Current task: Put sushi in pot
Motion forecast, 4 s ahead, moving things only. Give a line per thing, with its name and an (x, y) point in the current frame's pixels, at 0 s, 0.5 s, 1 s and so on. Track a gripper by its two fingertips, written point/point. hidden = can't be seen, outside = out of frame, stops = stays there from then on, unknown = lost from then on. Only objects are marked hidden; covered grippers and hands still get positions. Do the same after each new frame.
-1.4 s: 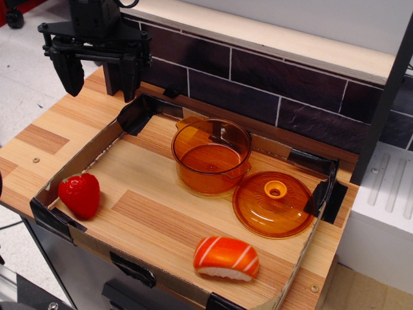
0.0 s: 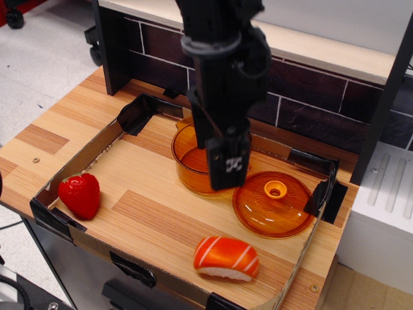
salmon sushi: (226, 258) (226, 258) (226, 258) (227, 257) (228, 240) (215, 151) (206, 127) (202, 131) (205, 149)
black robot gripper: (204, 147)/(228, 188) (217, 193)/(215, 241) (221, 227)/(212, 275) (227, 246)/(219, 280) (225, 233)/(218, 264) (204, 146)/(211, 172) (193, 123)/(207, 147) (188, 127)/(204, 150) (185, 132)/(206, 158)

